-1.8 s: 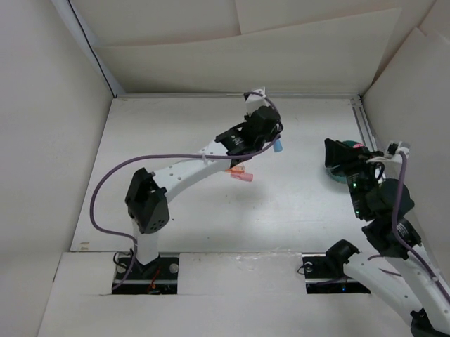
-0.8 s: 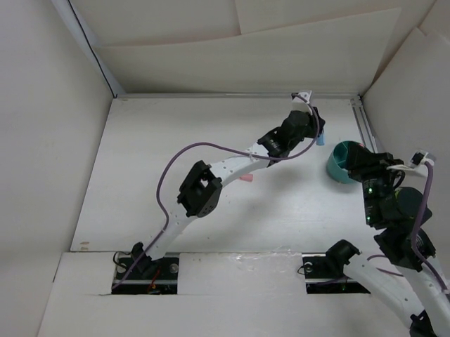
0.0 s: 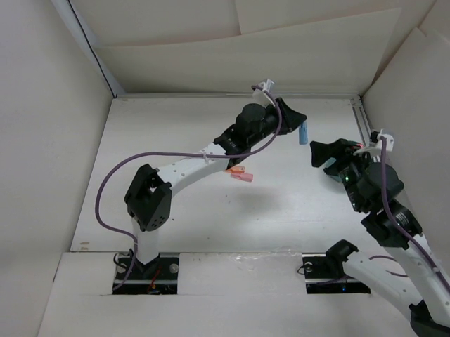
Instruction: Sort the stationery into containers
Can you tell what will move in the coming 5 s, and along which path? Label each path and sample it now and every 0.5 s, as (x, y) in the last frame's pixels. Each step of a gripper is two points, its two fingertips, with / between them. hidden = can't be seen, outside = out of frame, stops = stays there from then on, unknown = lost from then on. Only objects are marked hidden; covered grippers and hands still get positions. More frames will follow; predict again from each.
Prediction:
blue highlighter: (303, 132) (300, 133) (301, 133) (302, 133) (304, 133) (314, 132) (330, 139) (343, 147) hidden (342, 153) (342, 155)
robot's left gripper: (300, 116)/(305, 115) (298, 118)/(303, 117) (299, 118)/(303, 117) (299, 118)/(304, 117) (296, 120)/(307, 118) (287, 122)/(304, 119) (272, 127)/(288, 123) (271, 127)/(286, 123) (272, 130)/(287, 127) stops
robot's right gripper: (312, 140)/(331, 144) (305, 137)/(320, 139) (297, 138)/(308, 139) (299, 139)/(303, 140) (303, 138)/(305, 139) (313, 139)/(315, 140) (329, 148)/(331, 149) (341, 152)/(343, 154) (343, 154)/(345, 156) (339, 156)/(341, 157) (337, 159)/(339, 160)

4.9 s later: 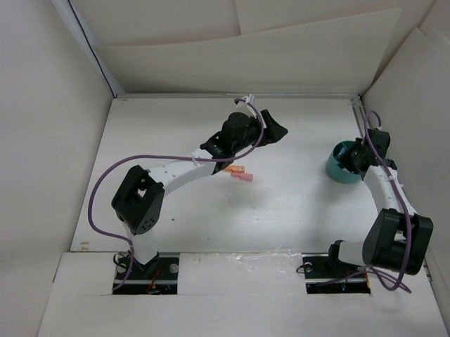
robot's left gripper: (272, 133)/(286, 130) (271, 135)/(286, 132) (271, 135)/(285, 132) (254, 141)/(263, 138) (240, 152)/(248, 149) (232, 158)/(240, 155) (229, 154)/(237, 151) (228, 154)/(236, 151) (228, 156)/(235, 153) (225, 161)/(232, 158) (219, 172)/(227, 169)
robot's right gripper: (337, 159)/(339, 160) (338, 155)/(341, 158) (339, 150)/(343, 154) (302, 148)/(302, 148) (255, 165)/(266, 164) (247, 175)/(261, 172) (242, 179)/(255, 174) (244, 177)/(250, 175) (240, 178)/(249, 174) (242, 180)/(249, 177) (242, 181)/(246, 179)

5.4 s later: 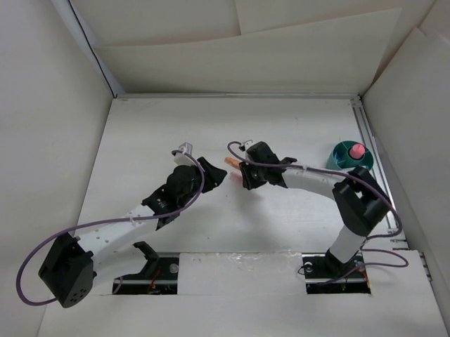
pink highlighter: (240, 179) (272, 149) (333, 143) (331, 150) (336, 150) (337, 155) (337, 157) (338, 155) (338, 157) hidden hidden
robot's left gripper: (217, 174)/(225, 171) (221, 174)/(229, 172) (234, 188)/(243, 186) (237, 184)/(245, 183) (237, 183)/(245, 182) (237, 182)/(245, 182) (237, 182)/(245, 181) (237, 182)/(245, 181) (237, 182)/(245, 181) (230, 179)/(239, 178) (216, 178)/(225, 176)
robot's right gripper: (244, 185)/(249, 183) (277, 154)/(283, 154) (330, 151)/(335, 155) (326, 156)/(328, 161) (332, 155)/(332, 160) (337, 158)/(336, 163) (335, 159)/(334, 164) (336, 158)/(334, 163) (338, 154)/(335, 162) (333, 133)/(333, 133) (238, 161)/(248, 160)

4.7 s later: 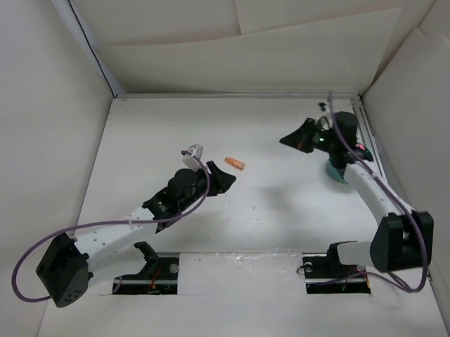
orange highlighter: (235, 164) (235, 164) (235, 163) (235, 162) (237, 158) (238, 156) (238, 157) hidden hidden hidden (323, 140)
robot's left gripper: (225, 177)/(234, 176) (209, 178)/(219, 176) (208, 180)/(217, 178) (207, 180)/(217, 178) (207, 180)/(217, 178) (207, 180)/(217, 178) (207, 180)/(217, 178) (207, 180)/(217, 178) (207, 180)/(217, 178) (209, 181)/(219, 179) (214, 182)/(224, 181)
robot's right gripper: (280, 140)/(280, 140) (235, 171)/(247, 168) (238, 167)/(249, 163) (238, 166)/(247, 163) (235, 165)/(245, 160) (242, 163)/(242, 163) (235, 165)/(247, 161) (233, 159)/(243, 157) (236, 157)/(241, 156) (256, 144)/(261, 144) (323, 143)/(326, 146)

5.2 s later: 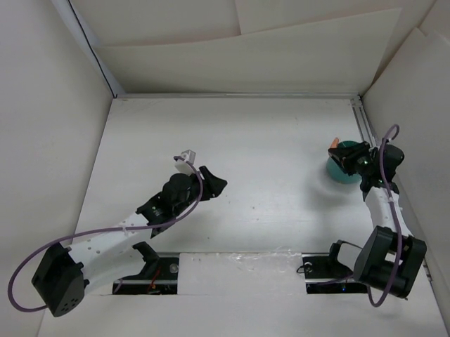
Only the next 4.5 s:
orange highlighter: (333, 147) (336, 149) (338, 151) (340, 154) (341, 154) (341, 155) (338, 153) stops
robot's left gripper: (216, 182)/(225, 181) (217, 183)/(226, 181) (217, 182)/(226, 181) (217, 182)/(226, 181) (217, 182)/(226, 181) (217, 182)/(226, 181) (217, 182)/(226, 181) (209, 179)/(229, 177) (204, 176)/(225, 175) (204, 176)/(224, 175)
robot's right gripper: (329, 149)/(331, 153) (334, 152)/(333, 157) (338, 150)/(336, 155) (339, 155)/(337, 160) (341, 155)/(339, 159) (343, 152)/(339, 158) (346, 148)/(339, 158) (356, 100)/(356, 114) (256, 160)/(272, 155) (242, 179)/(263, 172)

